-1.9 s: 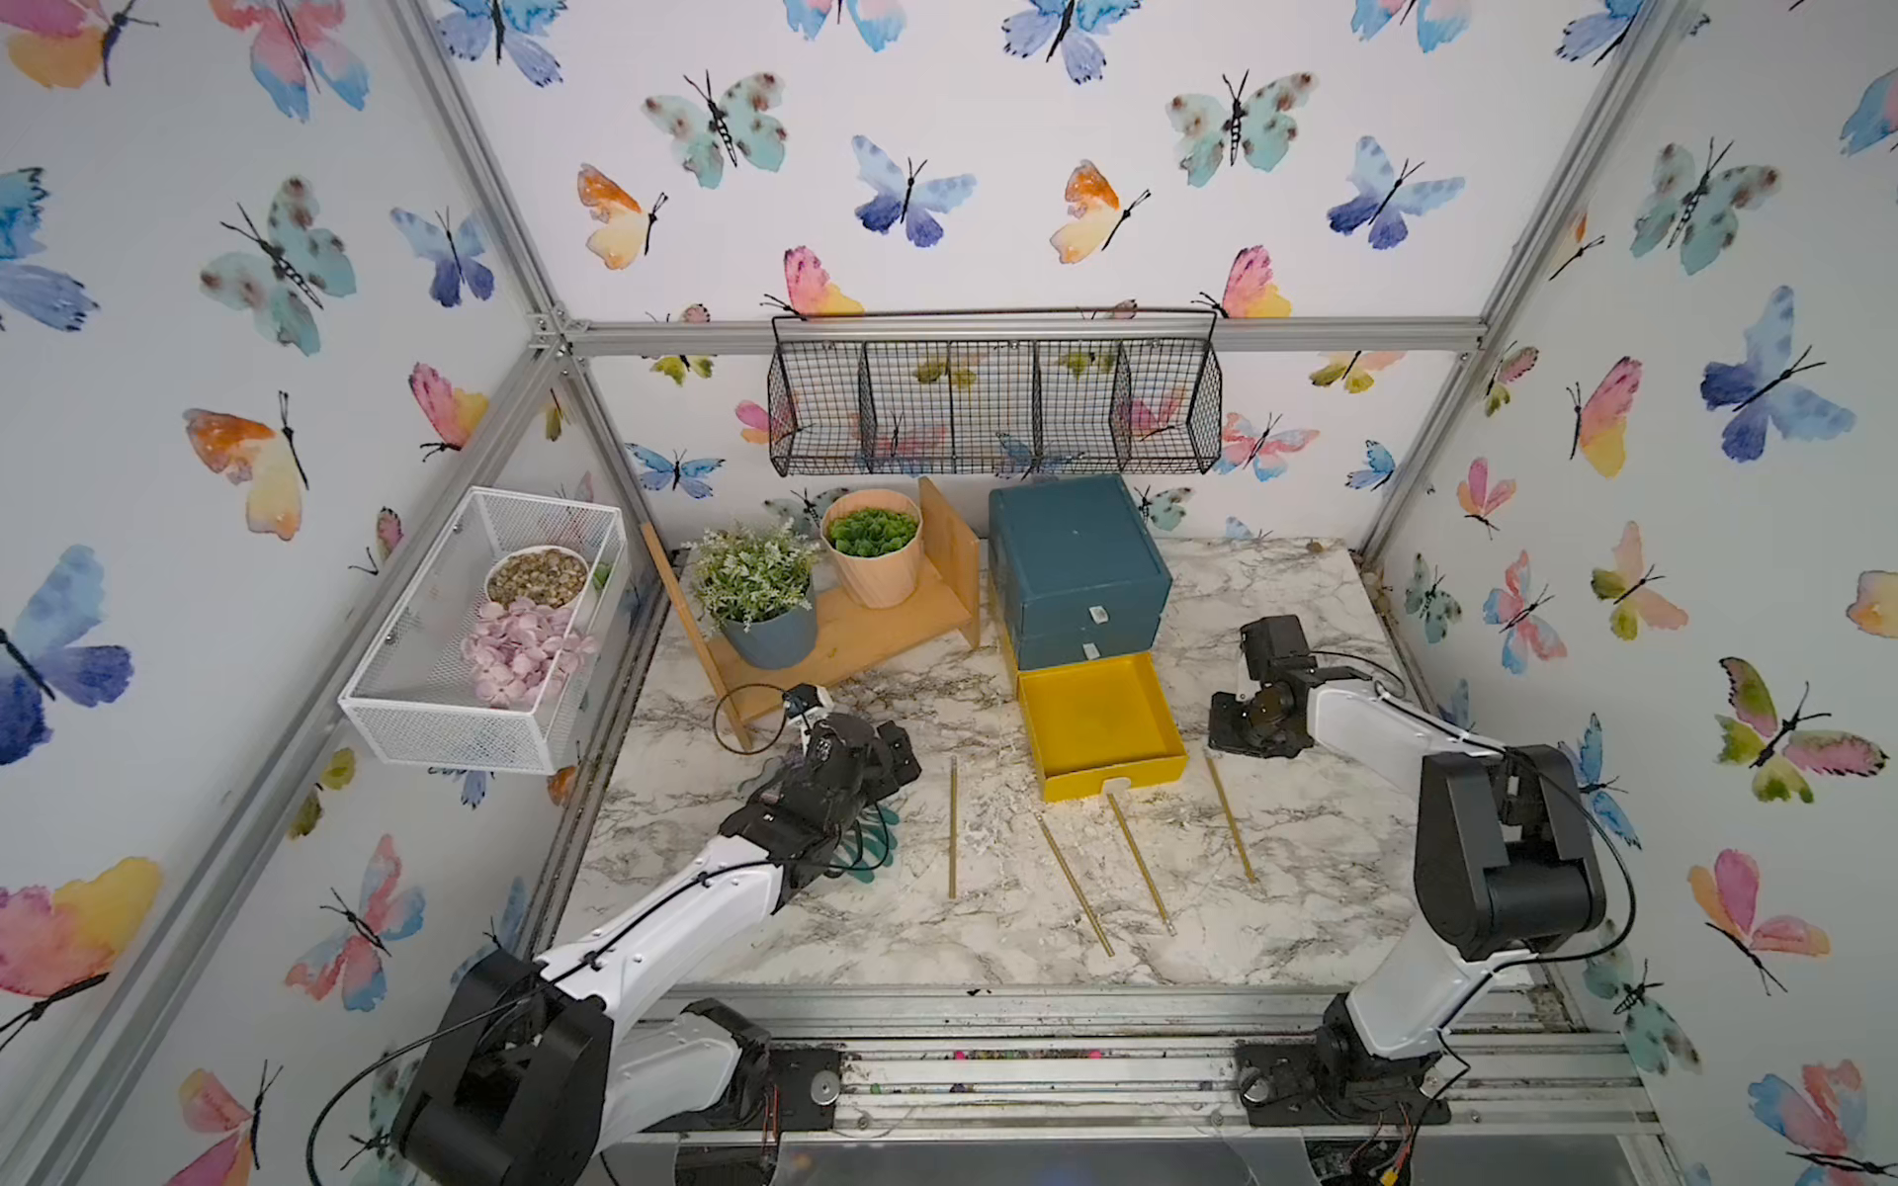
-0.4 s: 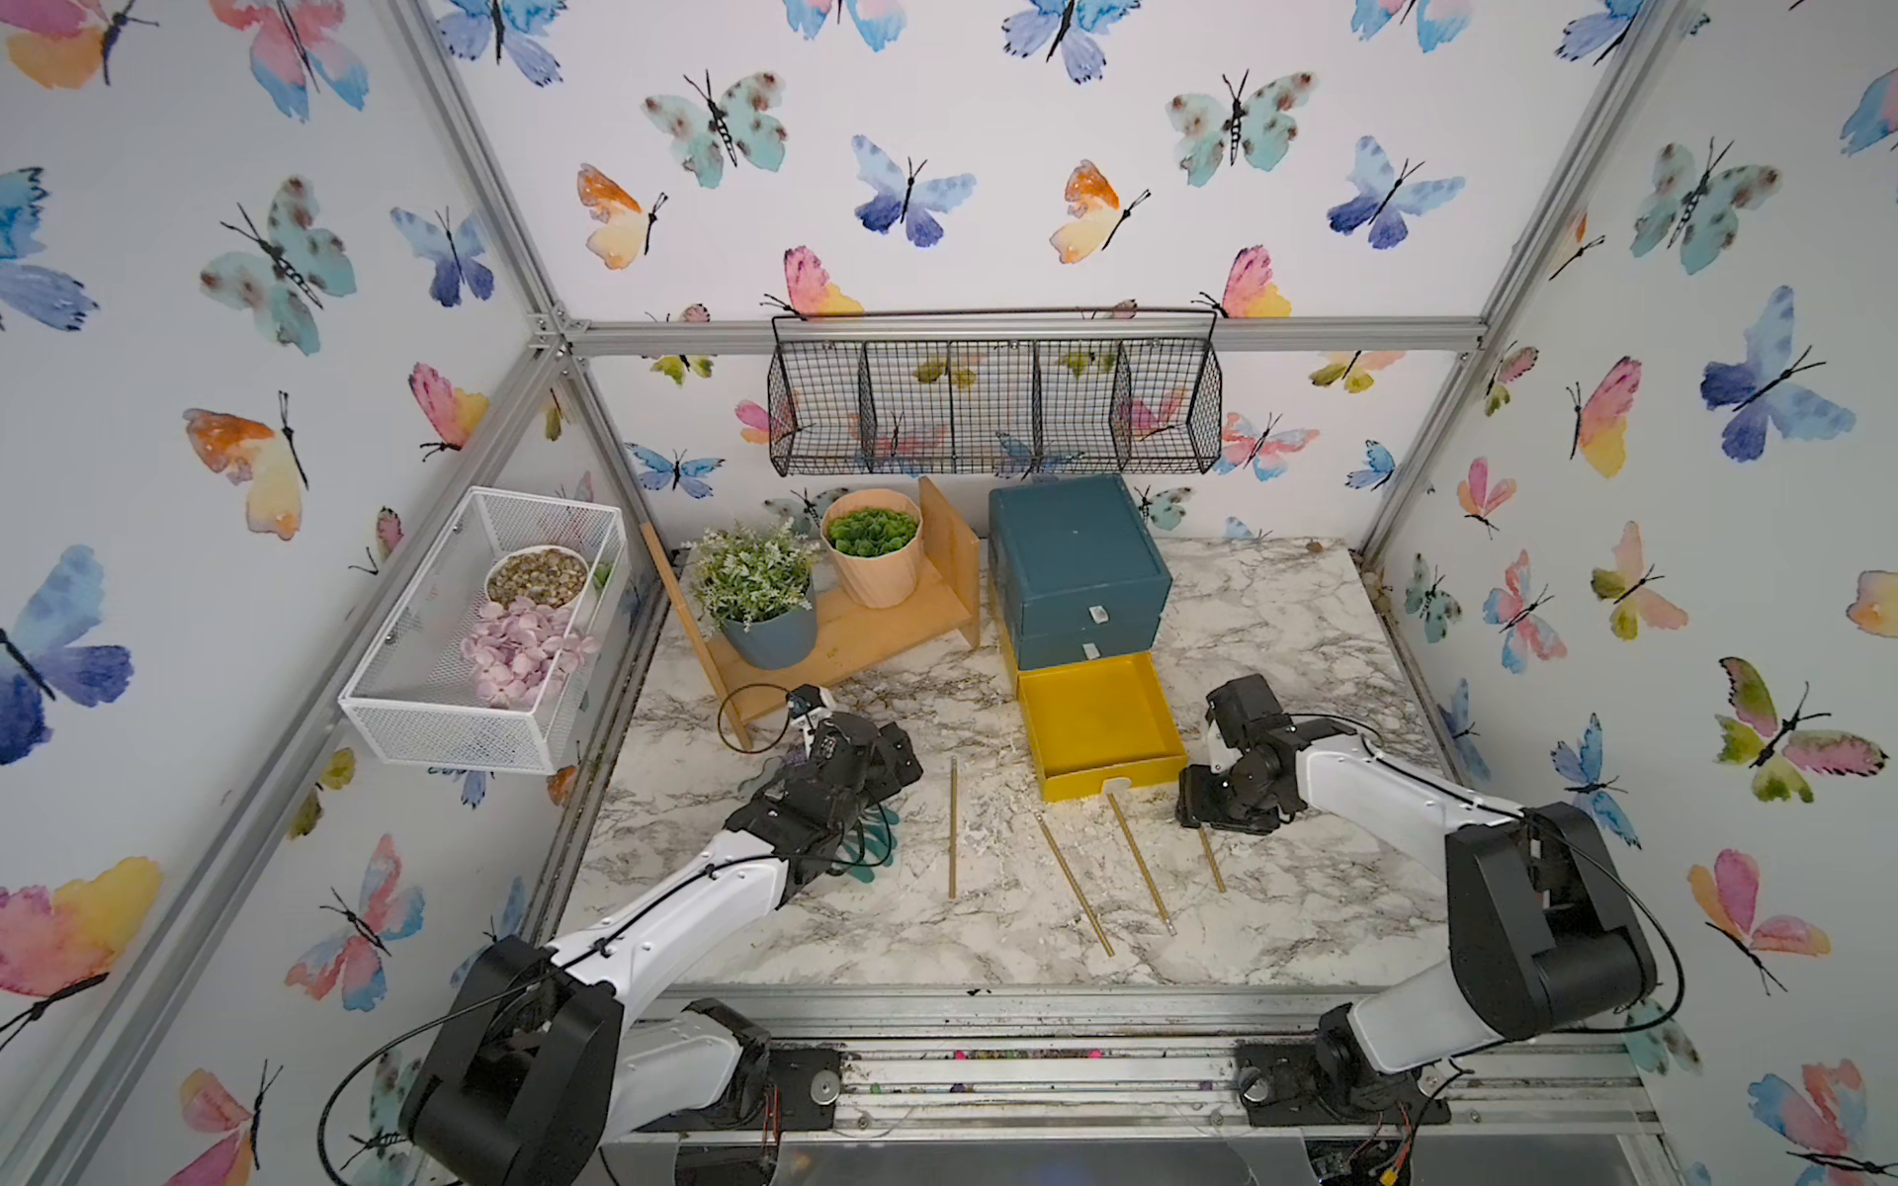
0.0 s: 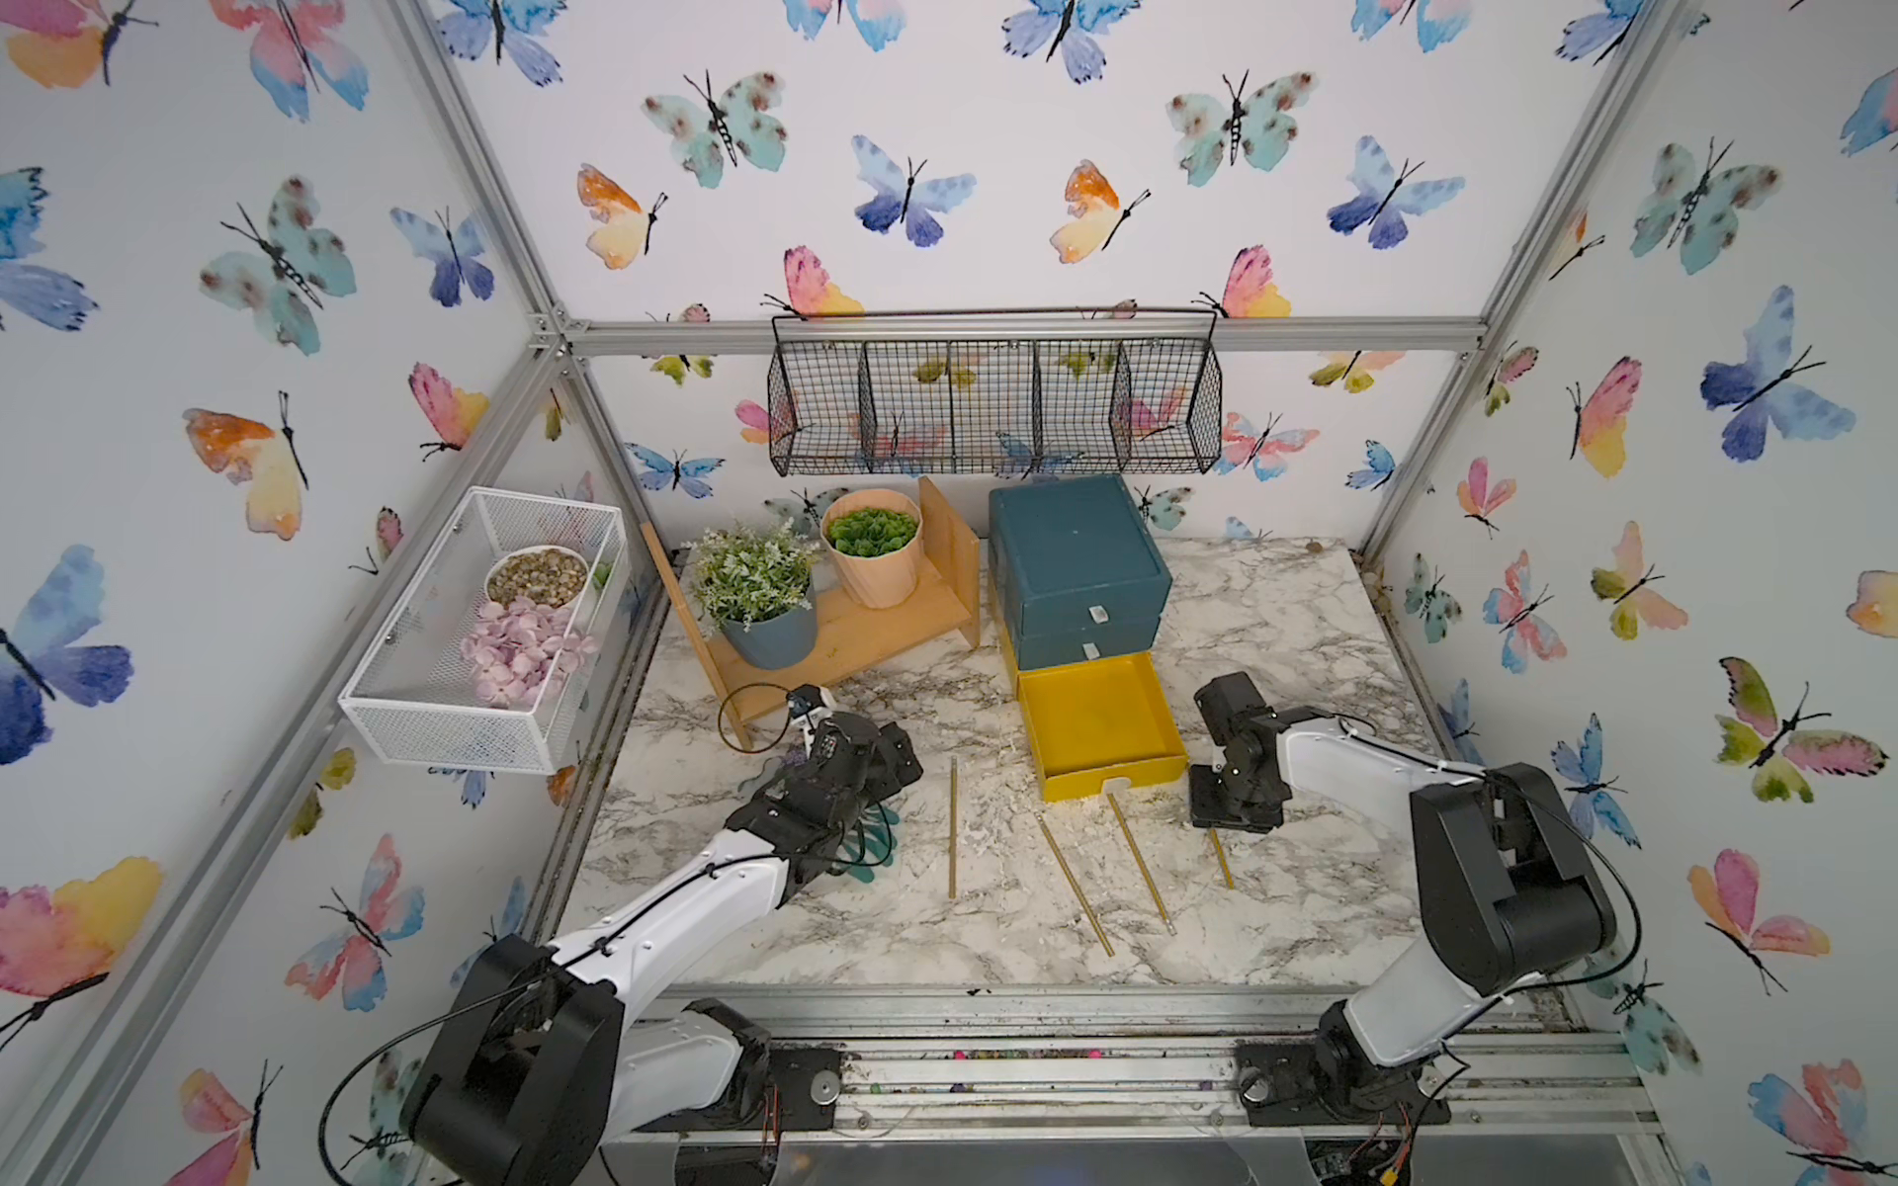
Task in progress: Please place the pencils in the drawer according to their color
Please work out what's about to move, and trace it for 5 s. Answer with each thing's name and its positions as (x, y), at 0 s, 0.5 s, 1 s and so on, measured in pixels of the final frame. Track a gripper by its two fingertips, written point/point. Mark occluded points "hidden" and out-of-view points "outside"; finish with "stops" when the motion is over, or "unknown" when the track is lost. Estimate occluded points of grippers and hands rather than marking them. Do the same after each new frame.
right gripper: (1195, 821)/(1201, 780) (1198, 780)/(1204, 741) (1204, 756)/(1210, 720) stops

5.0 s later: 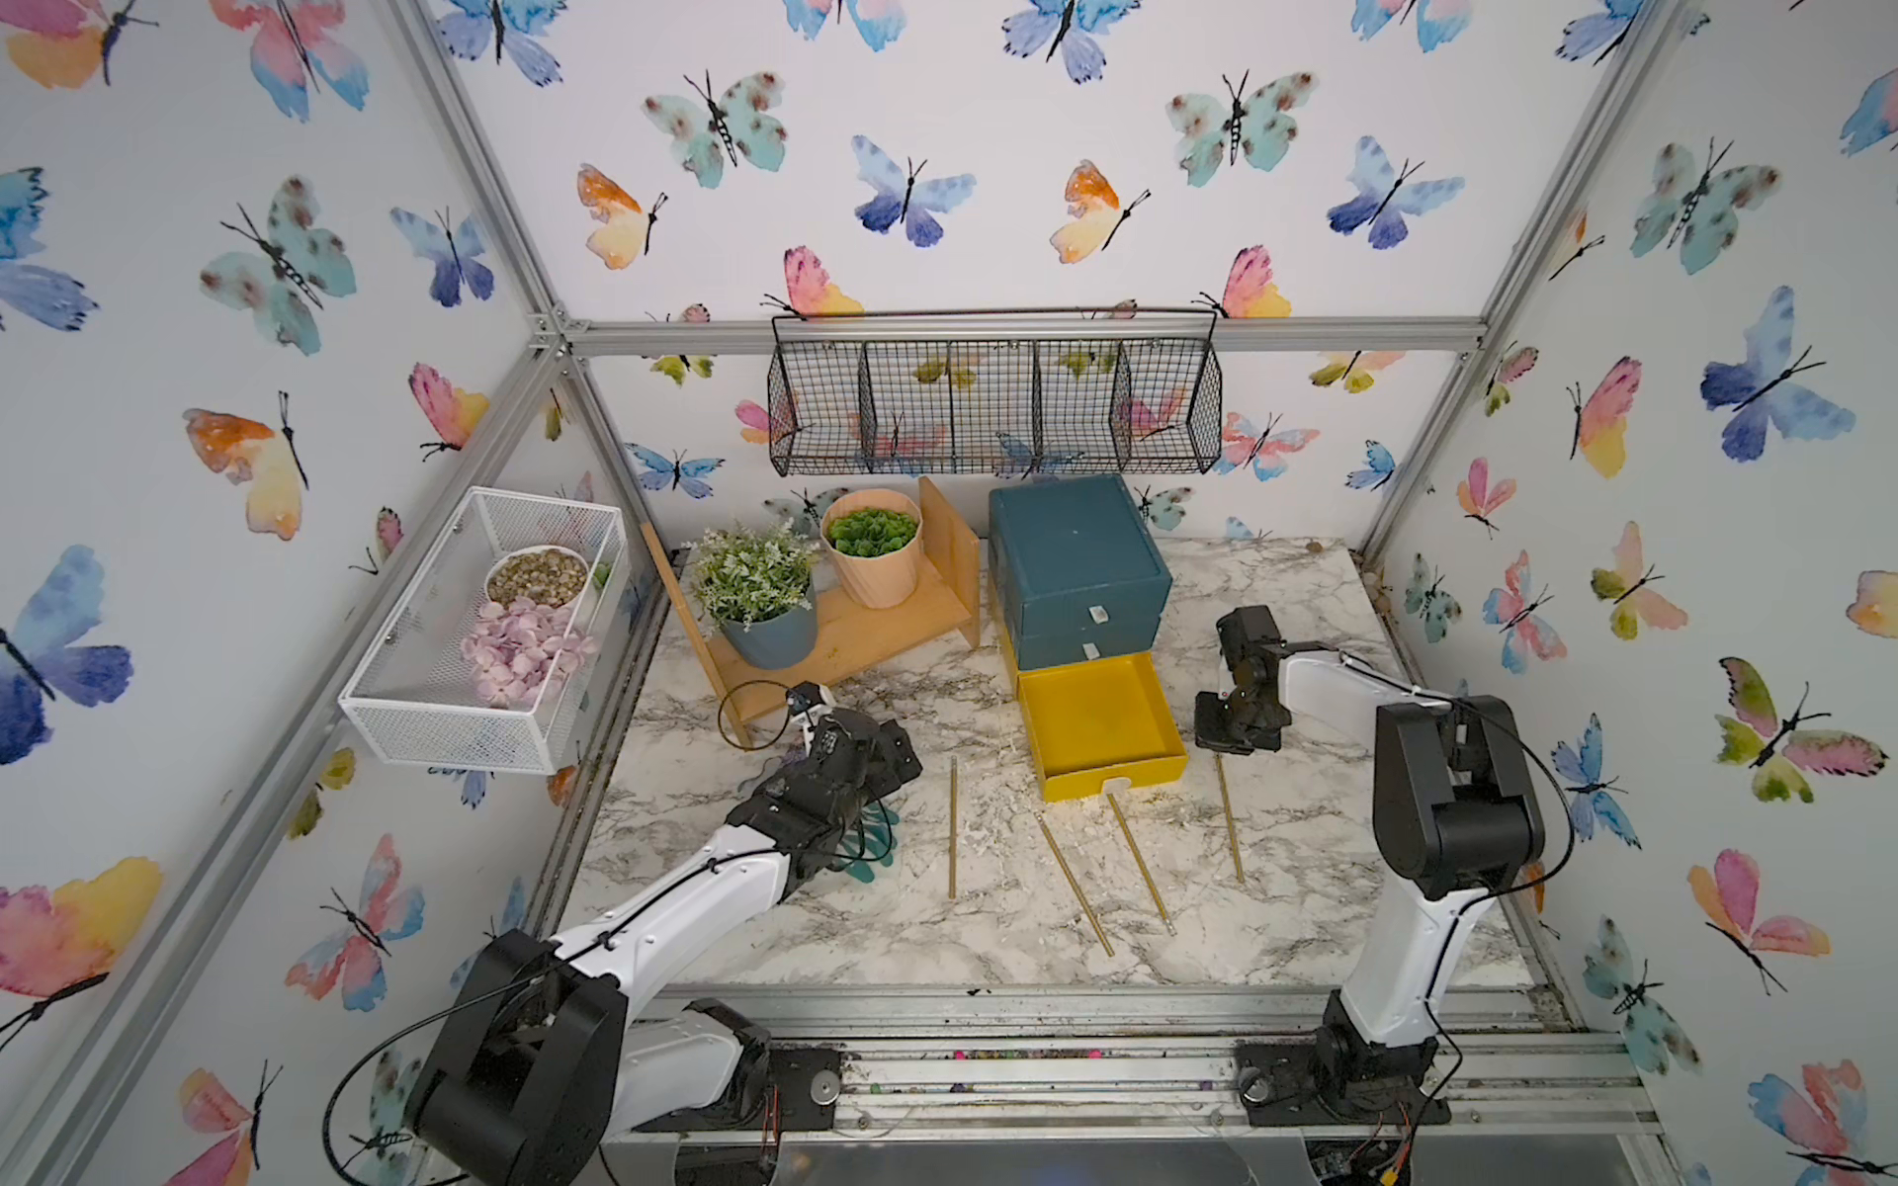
left gripper: (899, 729)/(919, 768) (899, 729)/(919, 768) (902, 723)/(922, 763) (905, 718)/(925, 759) (921, 783)/(947, 799) (937, 848)/(970, 839) (946, 836)/(976, 833) (925, 836)/(955, 839) (923, 834)/(953, 837) (927, 824)/(956, 825) (936, 805)/(961, 805)
right gripper: (1204, 747)/(1210, 712) (1198, 735)/(1204, 694) (1204, 731)/(1209, 685) (1210, 726)/(1213, 676) stops

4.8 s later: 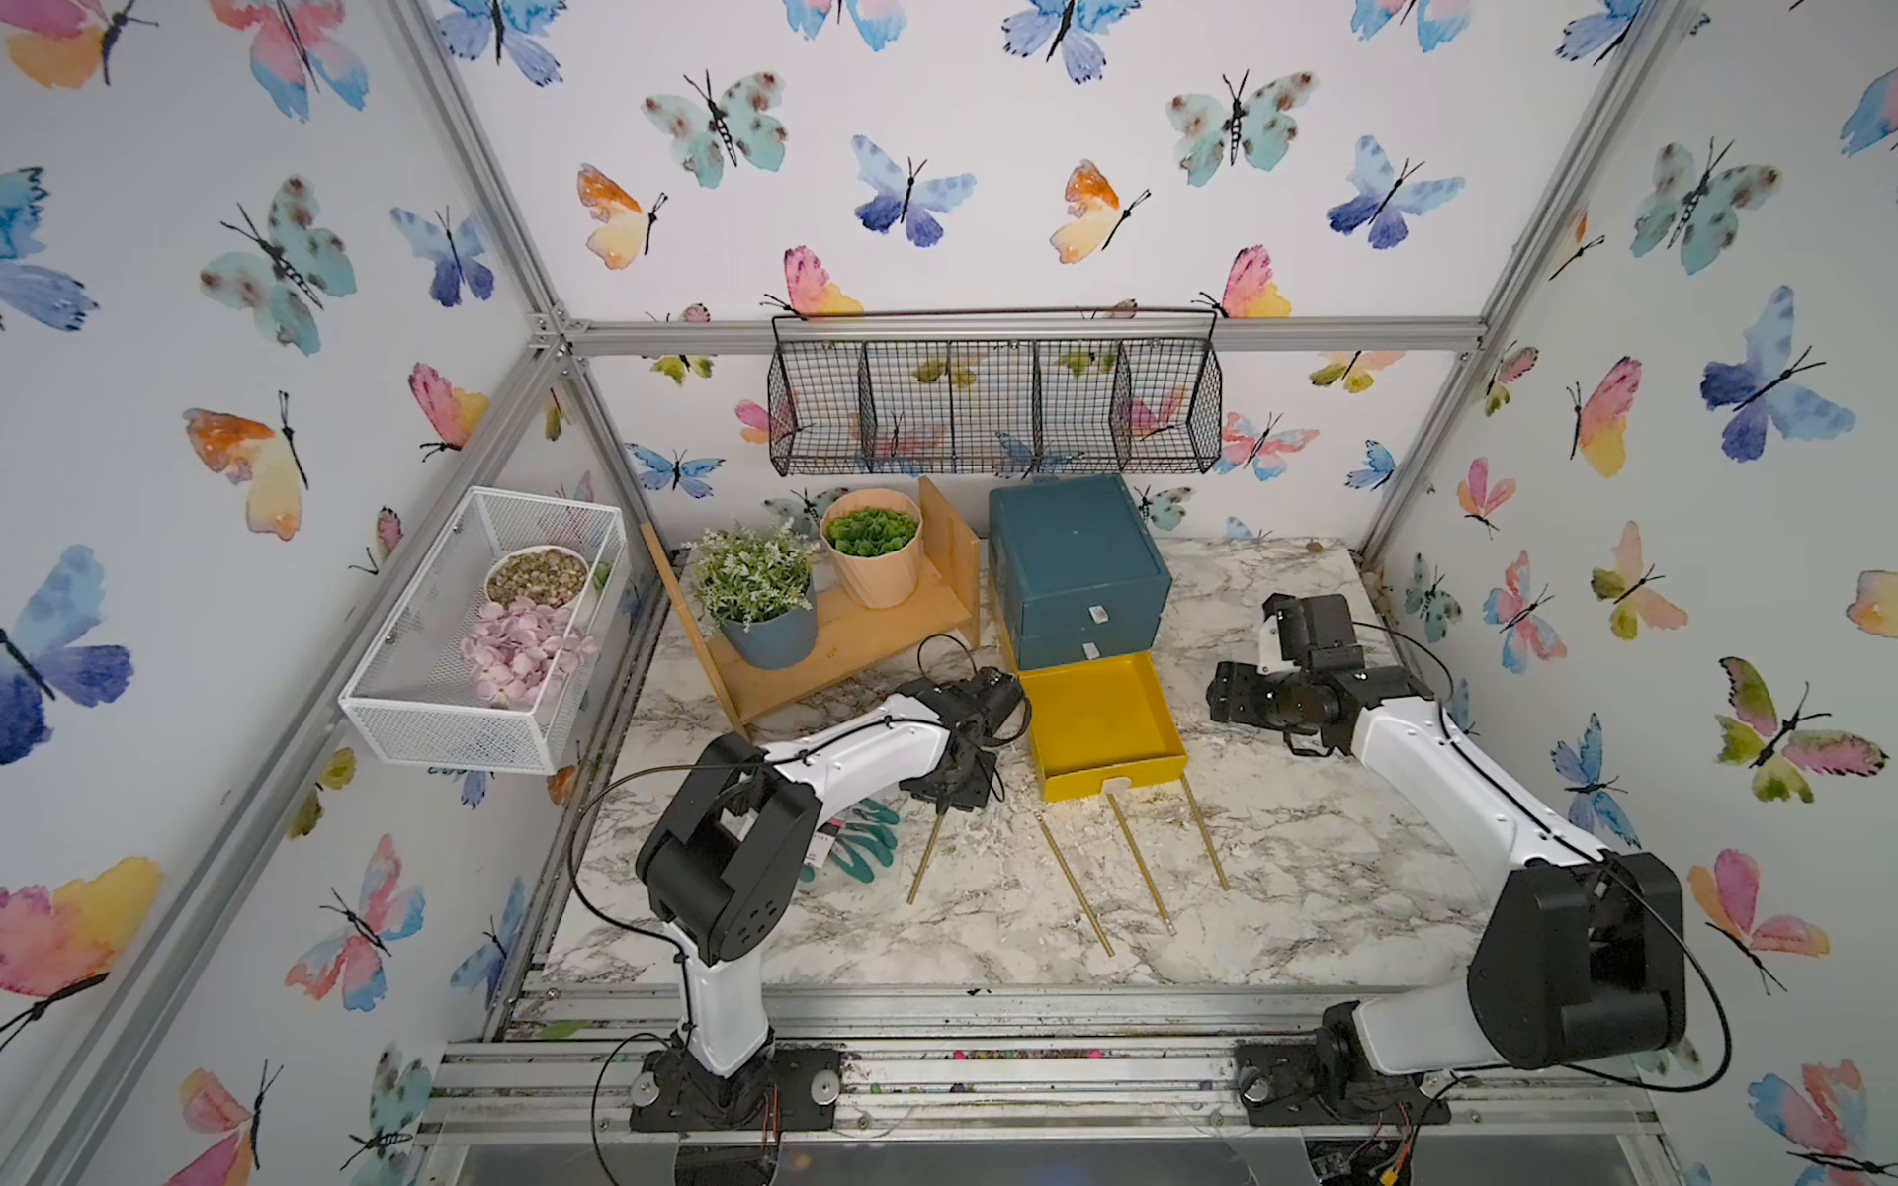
left gripper: (934, 809)/(961, 809) (939, 798)/(961, 799) (943, 786)/(961, 789) (943, 786)/(961, 789) (946, 789)/(964, 792) (952, 786)/(970, 789) stops

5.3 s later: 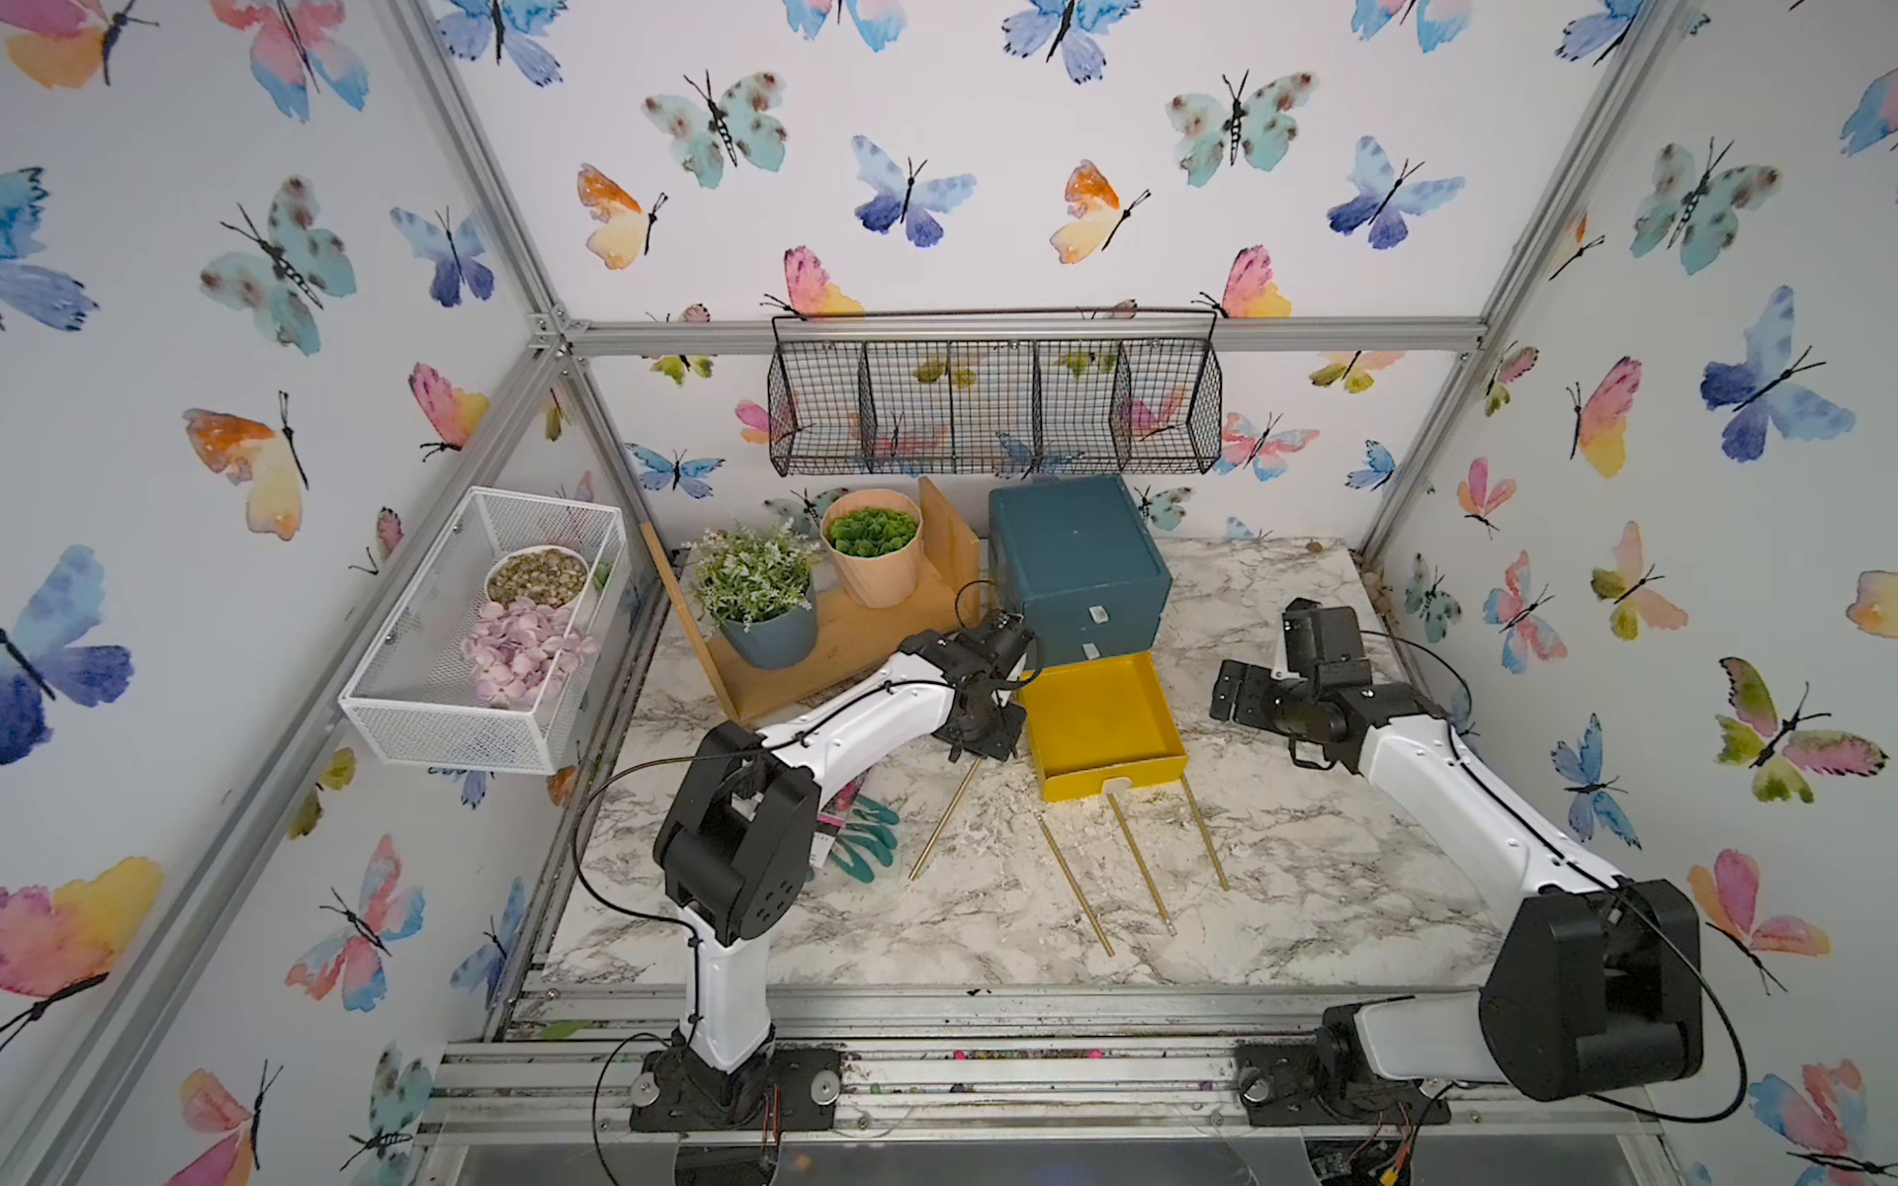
yellow pencil: (946, 815) (998, 776) (1056, 729) (1077, 723) stops
left gripper: (973, 756)/(988, 759) (1025, 719)/(1039, 724) (1085, 679)/(1100, 688) (1103, 676)/(1118, 685) (1109, 700)/(1127, 709) (1081, 749)/(1094, 763) (1053, 797)/(1062, 817) (1037, 835)/(1045, 859) (1048, 846)/(1059, 865) (1043, 846)/(1055, 861) (1030, 839)/(1042, 851)
right gripper: (1210, 712)/(1222, 661) (1220, 712)/(1234, 659) (1254, 700)/(1281, 649) (1260, 703)/(1284, 652) (1257, 706)/(1281, 655) (1256, 711)/(1280, 661) (1255, 717)/(1279, 666) stops

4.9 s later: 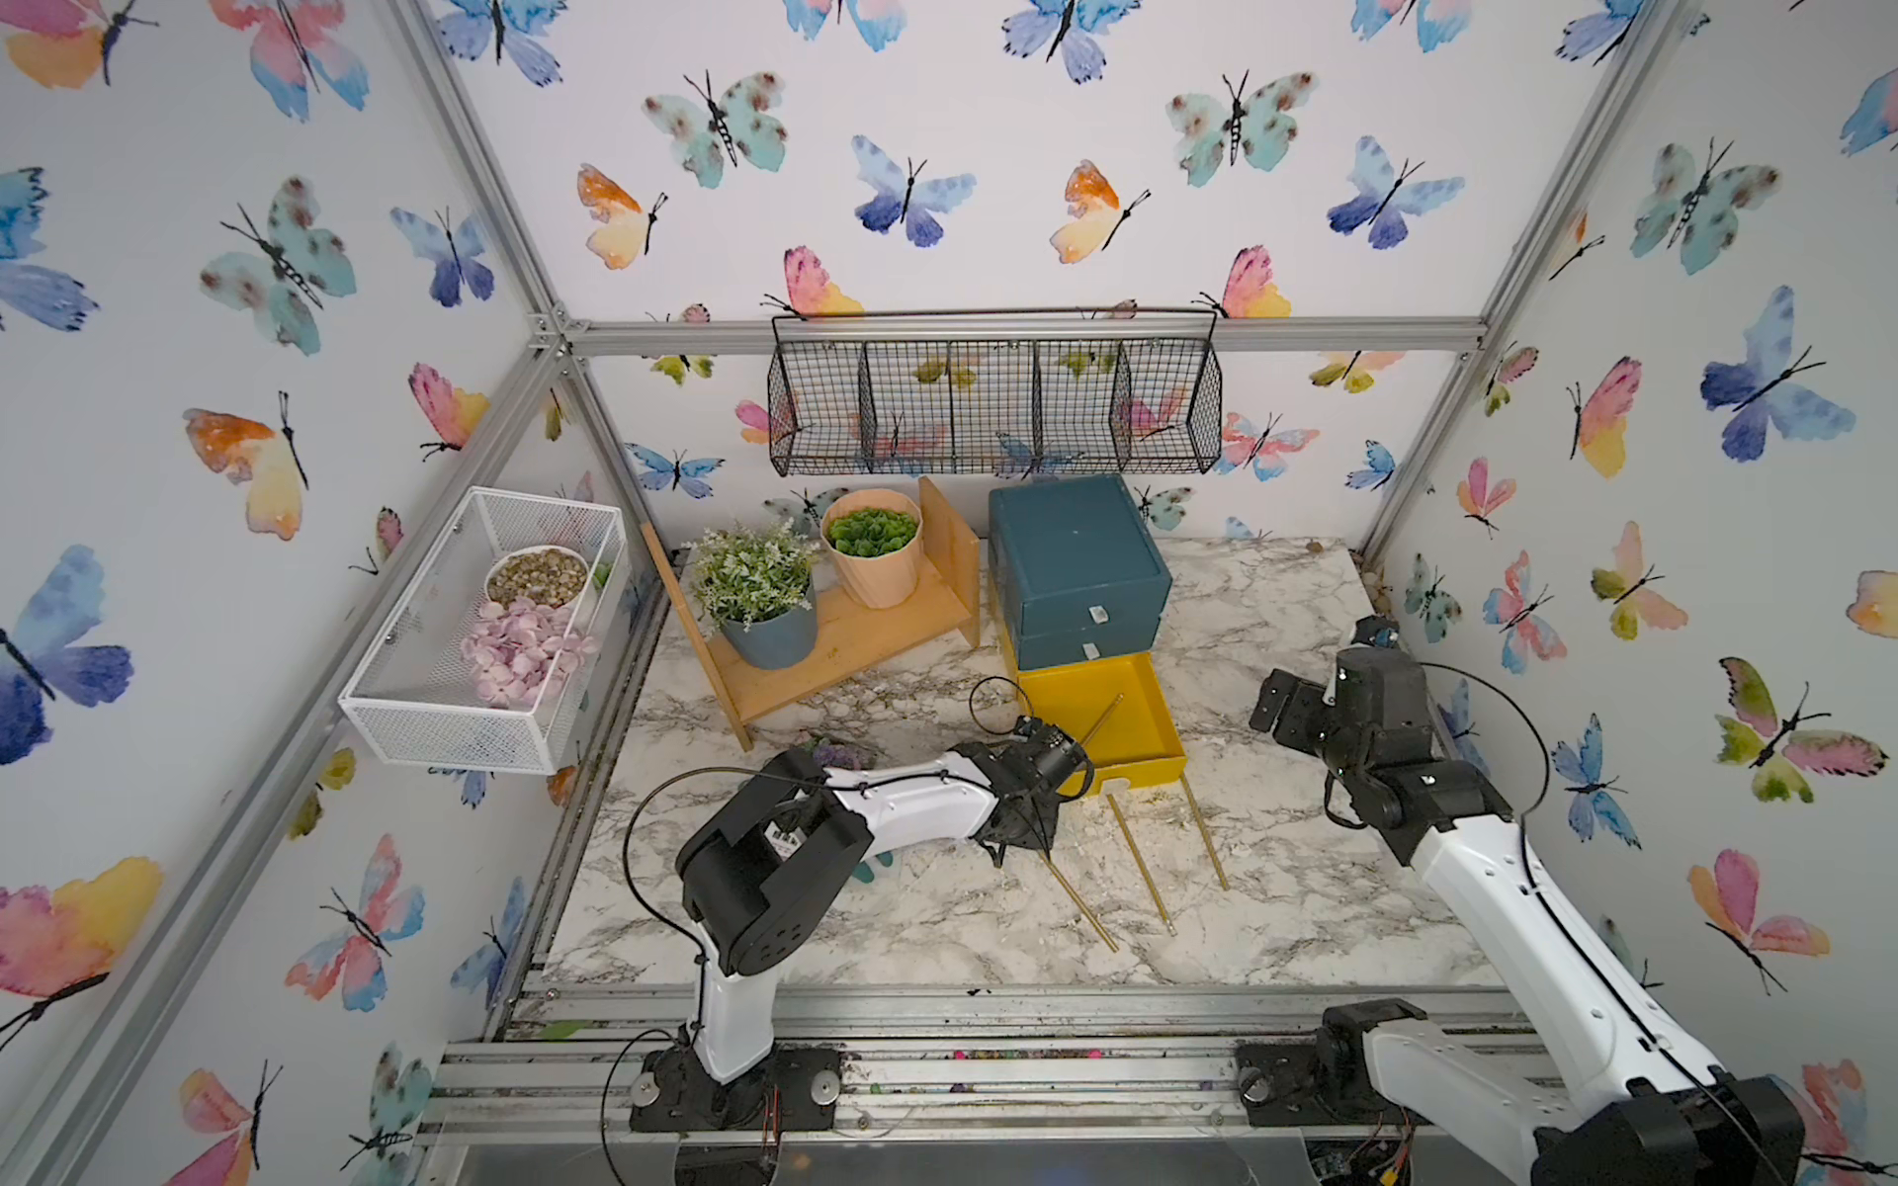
yellow pencil: (1071, 889) (1069, 891) (1068, 891) (1067, 890) (1065, 892) (1062, 894) (1034, 875) (975, 816) (964, 758) (1018, 712) (1082, 706)
left gripper: (1032, 839)/(1044, 854) (1023, 837)/(1039, 843) (1015, 834)/(1034, 833) (1011, 832)/(1031, 828) (1009, 837)/(1030, 830) (1008, 838)/(1028, 830) (987, 816)/(1005, 810) (947, 757)/(964, 754) (959, 709)/(973, 710) (1033, 683)/(1048, 687) (1102, 688)/(1116, 692)
right gripper: (1249, 723)/(1272, 673) (1245, 723)/(1267, 673) (1239, 727)/(1259, 675) (1234, 732)/(1252, 680) (1236, 732)/(1252, 681) (1237, 732)/(1252, 682) (1235, 734)/(1249, 683) stops

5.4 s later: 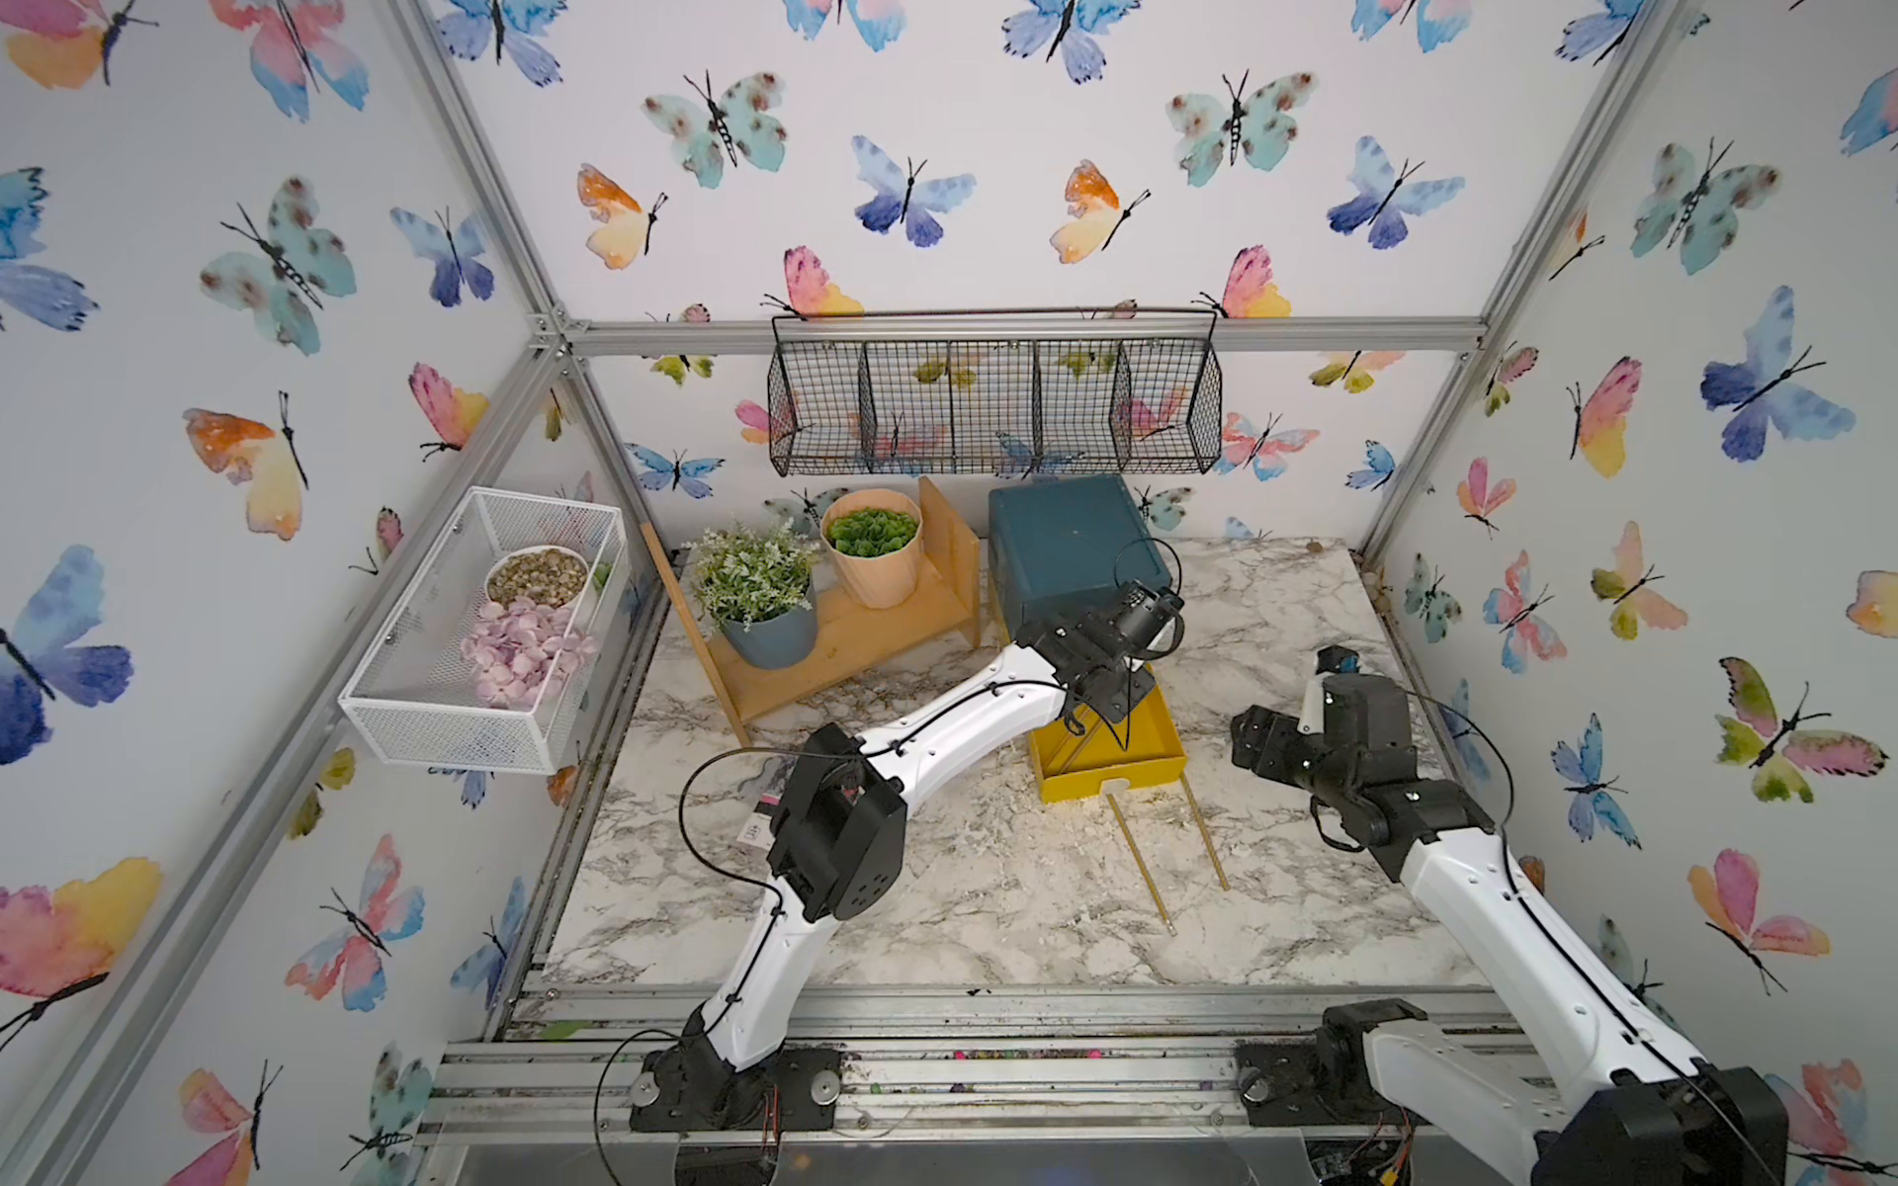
yellow pencil: (1139, 857) (1139, 857) (1139, 857) (1132, 859) (1122, 862) hidden hidden (1053, 854) (1066, 841) (1076, 831) (1079, 827)
left gripper: (1118, 709)/(1133, 709) (1103, 726)/(1136, 709) (1059, 762)/(1082, 729) (1032, 811)/(1053, 782) (1002, 856)/(1020, 829) (967, 887)/(988, 857) (968, 926)/(994, 887) (982, 945)/(1011, 900) (994, 941)/(1024, 897) (1003, 933)/(1035, 890) (1008, 928)/(1041, 887)
right gripper: (1234, 762)/(1240, 715) (1219, 851)/(1210, 821) (1198, 895)/(1195, 866) (1170, 914)/(1170, 882) (1137, 927)/(1140, 895) (1082, 916)/(1085, 887) (1052, 895)/(1053, 867) (1074, 862)/(1072, 835) (1114, 832)/(1111, 803) (1124, 826)/(1123, 794) (1127, 824)/(1127, 792)

